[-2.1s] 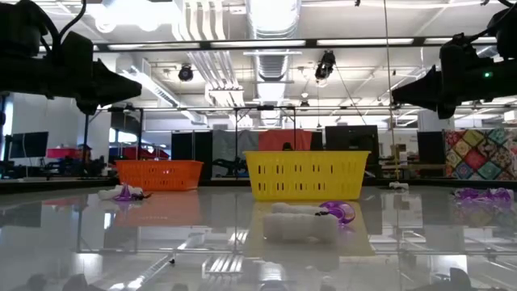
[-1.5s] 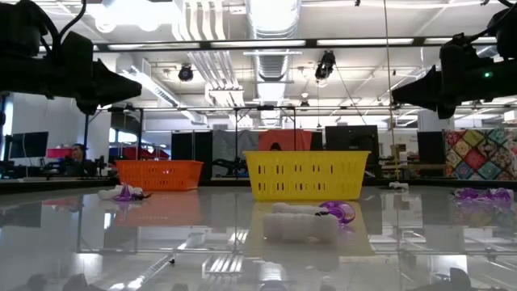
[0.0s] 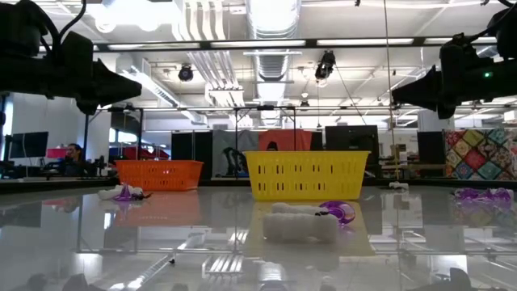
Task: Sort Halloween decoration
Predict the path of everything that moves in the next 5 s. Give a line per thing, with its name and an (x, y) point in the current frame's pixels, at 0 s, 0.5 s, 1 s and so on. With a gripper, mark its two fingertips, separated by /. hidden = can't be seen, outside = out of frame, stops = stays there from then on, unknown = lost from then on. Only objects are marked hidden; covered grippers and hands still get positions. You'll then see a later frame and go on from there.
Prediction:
robot's left gripper: (140, 92)/(141, 88) (140, 92)/(141, 88) (140, 95)/(141, 91) (140, 93)/(141, 88) (141, 94)/(141, 88) (141, 92)/(141, 85) (140, 88)/(141, 84) (140, 83)/(141, 78) (139, 73)/(139, 66) (138, 75)/(138, 68) (136, 77)/(137, 70)

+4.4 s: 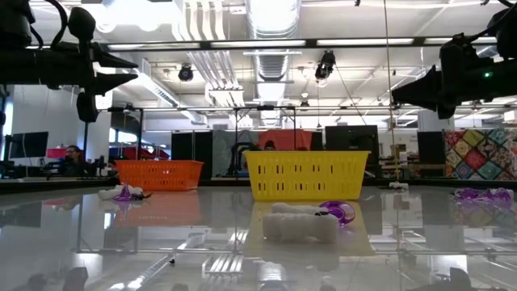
robot's left gripper: (138, 75)/(138, 68) (137, 77)/(137, 70) (137, 78)/(137, 71) (137, 78)/(137, 71) (138, 80)/(138, 73) (145, 86)/(146, 74) (143, 76)/(143, 66) (129, 73)/(131, 67) (134, 84)/(137, 78) (145, 81)/(148, 75) (149, 88)/(153, 81)
robot's right gripper: (392, 108)/(393, 110) (392, 106)/(393, 108) (391, 104)/(392, 107) (391, 102)/(392, 106) (390, 94)/(391, 99) (386, 100)/(390, 113) (392, 106)/(400, 111) (381, 118)/(387, 120) (387, 154)/(389, 153) (399, 175)/(402, 172) (385, 170)/(391, 167)

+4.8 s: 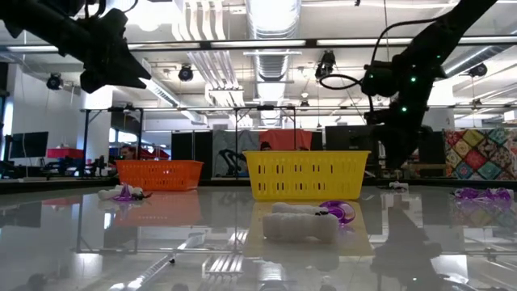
white plastic vampire teeth: (399, 186) (399, 186) (399, 186) (399, 186) (398, 183) (360, 156) (317, 143) hidden hidden hidden hidden
robot's left gripper: (147, 87)/(150, 80) (150, 90)/(153, 83) (150, 90)/(153, 83) (149, 90)/(153, 84) (149, 90)/(153, 84) (149, 90)/(153, 83) (149, 90)/(154, 83) (151, 92)/(155, 84) (157, 88)/(160, 80) (153, 87)/(153, 76) (137, 116)/(136, 105)
robot's right gripper: (389, 171)/(396, 168) (389, 179)/(392, 177) (396, 182)/(399, 180) (403, 193)/(404, 191) (406, 185)/(406, 185) (361, 154)/(361, 155) (311, 135)/(311, 135) (297, 141)/(298, 141) (297, 142)/(301, 143) (299, 125)/(306, 129) (297, 111)/(305, 115)

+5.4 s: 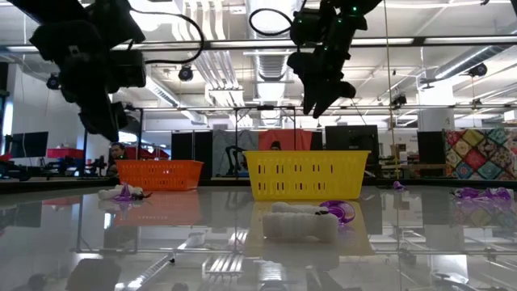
purple plastic ring: (124, 193) (124, 193) (132, 194) (134, 195) (134, 196) (131, 196) (136, 197) (143, 180) (150, 158) (156, 141) hidden
robot's left gripper: (113, 141)/(108, 130) (119, 160)/(113, 150) (126, 193)/(123, 187) (131, 180)/(128, 171) (150, 179)/(147, 172) (132, 207)/(128, 202) (134, 203)/(134, 203) (134, 168)/(134, 168) (156, 133)/(156, 133) (152, 144)/(152, 144) (153, 153)/(153, 153)
robot's right gripper: (307, 115)/(315, 118) (312, 111)/(319, 115) stops

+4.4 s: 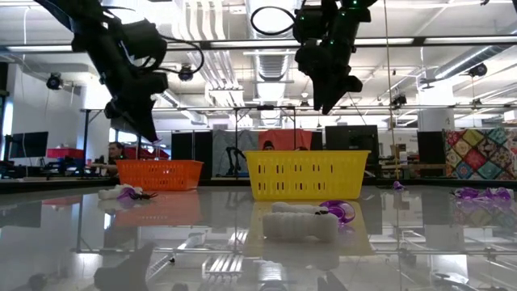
robot's left gripper: (153, 141)/(153, 141) (153, 152)/(154, 152) (154, 146)/(156, 146) (145, 131)/(146, 128) (144, 115)/(144, 112) stops
robot's right gripper: (318, 111)/(324, 114) (316, 110)/(323, 113) (314, 110)/(321, 113) (321, 104)/(327, 109) (381, 111)/(388, 111) (422, 127)/(435, 127) (438, 156)/(456, 156) (445, 180)/(464, 178) (456, 194)/(475, 191) (458, 203)/(472, 202) (460, 199)/(460, 199)

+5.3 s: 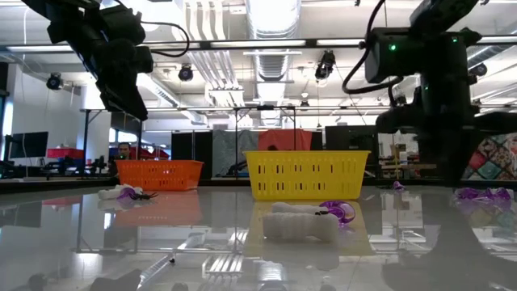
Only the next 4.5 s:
black plastic spider: (460, 193) (460, 193) (460, 193) (460, 193) (459, 193) (459, 193) (379, 151) hidden hidden hidden
robot's right gripper: (456, 184)/(456, 184) (448, 173)/(448, 173) (449, 177)/(463, 177) (458, 195)/(477, 195) (461, 201)/(470, 201) (463, 196)/(463, 196) (389, 152)/(389, 152) (330, 117)/(330, 117) (301, 123)/(301, 123) (290, 118)/(291, 120)

